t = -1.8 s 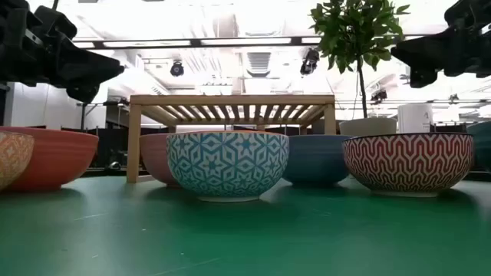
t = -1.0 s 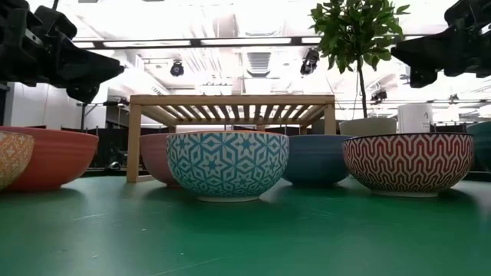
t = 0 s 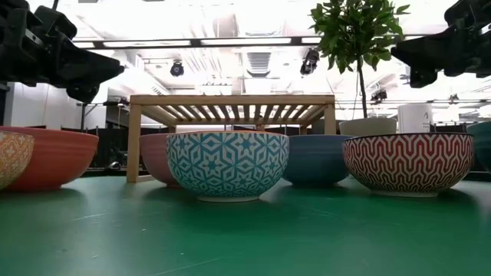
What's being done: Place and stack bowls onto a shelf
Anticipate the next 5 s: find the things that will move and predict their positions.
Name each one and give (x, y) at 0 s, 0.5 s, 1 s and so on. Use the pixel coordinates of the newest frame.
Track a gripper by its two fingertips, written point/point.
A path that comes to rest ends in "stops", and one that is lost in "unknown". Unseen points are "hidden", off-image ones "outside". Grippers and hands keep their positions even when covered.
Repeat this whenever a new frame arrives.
robot's left gripper: (120, 68)/(117, 64) (120, 68)/(117, 64) (120, 68)/(117, 64) (120, 68)/(117, 64) (118, 33)/(114, 25) outside outside outside outside outside outside
robot's right gripper: (389, 66)/(386, 68) (389, 66)/(386, 68) (389, 66)/(386, 68) (389, 66)/(386, 68) (383, 42)/(381, 46) outside/(359, 4) (337, 11)/(336, 15) (383, 71)/(386, 73) (400, 115)/(402, 115) (365, 124)/(370, 124) (374, 146)/(382, 144)

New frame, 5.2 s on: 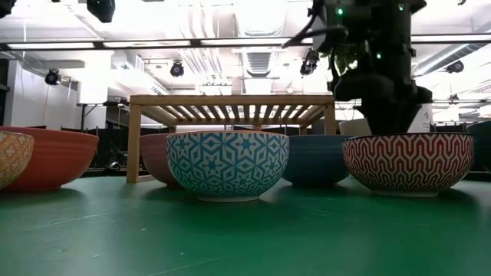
navy dotted bowl: hidden hidden hidden (364, 71) (320, 69) (277, 67) (251, 70) (252, 78) (253, 83) stops
robot's right gripper: (376, 160)/(383, 159) (378, 165)/(378, 165) (380, 126)/(380, 126) (338, 64)/(339, 65) (264, 10)/(264, 10) (239, 45)/(239, 45) (242, 70)/(242, 70) (245, 76)/(245, 76) (245, 69)/(247, 69) (257, 57)/(258, 57) (256, 76)/(256, 76)

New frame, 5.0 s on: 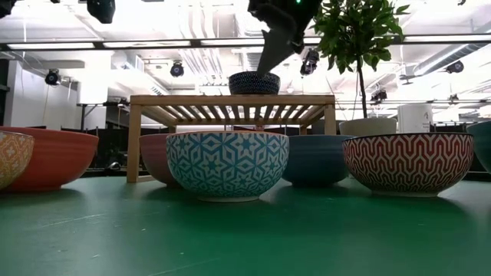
plain blue bowl: (316, 159) (316, 159) (316, 159) (315, 158) (298, 125) (263, 49) (224, 12) (193, 25) (185, 48) (191, 64) (195, 78)
robot's right gripper: (256, 76)/(256, 76) (270, 77)/(270, 78) (290, 122)/(291, 125) (294, 156)/(296, 155) (295, 118)/(295, 118) (255, 7)/(255, 7) outside (180, 9)/(180, 9) (179, 56)/(179, 56) (184, 68)/(184, 68) (185, 70)/(186, 70)

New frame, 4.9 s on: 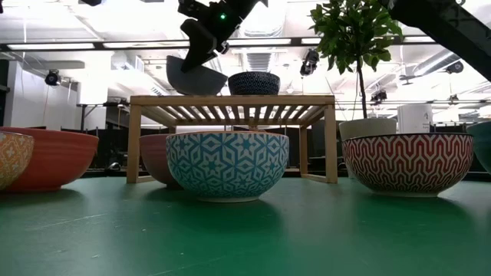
pink bowl: (180, 159) (180, 159) (180, 159) (180, 159) (180, 159) (180, 159) (180, 159) (180, 159) (180, 159) (182, 131) (179, 52)
robot's left gripper: outside outside outside outside outside outside (138, 76)/(135, 73) (172, 120)/(160, 122) (169, 150)/(161, 153) (165, 125)/(165, 125) (159, 27)/(159, 27)
robot's right gripper: (185, 69)/(185, 69) (184, 70)/(187, 70) (205, 37)/(207, 39) outside outside outside outside outside outside outside (355, 1)/(350, 5)

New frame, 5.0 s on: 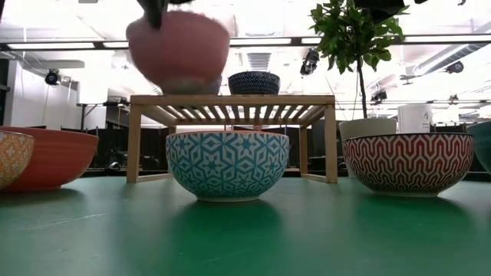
pink bowl: (179, 52) (207, 14) (196, 44) (190, 64) (190, 68) (190, 72) stops
robot's left gripper: (159, 27)/(159, 27) outside (191, 46)/(191, 46) (186, 59)/(186, 59) (186, 60)/(185, 59) (184, 41)/(183, 38) (177, 39)/(177, 38) (176, 65)/(176, 65) (188, 34)/(189, 32) outside outside
robot's right gripper: (355, 1)/(350, 5) outside/(350, 4) (355, 1)/(350, 5) (356, 6)/(351, 10) (356, 7)/(351, 11) (351, 6)/(347, 10) (341, 2)/(336, 6) (341, 2)/(336, 6) (335, 12)/(331, 17) (331, 51)/(329, 56) (363, 106)/(361, 107)

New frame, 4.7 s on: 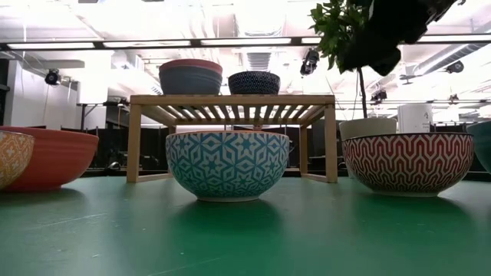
red and white patterned bowl: (408, 163) (409, 164) (410, 164) (400, 155) (345, 108) (289, 61) (246, 31) (252, 62) (255, 67) (255, 72) (254, 77)
robot's right gripper: (338, 68)/(336, 72) (365, 116)/(361, 118) (374, 157)/(367, 156) (367, 153)/(367, 153) (292, 41)/(292, 41) (258, 11)/(258, 11) (260, 48)/(261, 48) (266, 68)/(266, 68) (267, 69)/(268, 69) (270, 71)/(270, 71) (265, 65)/(271, 68)

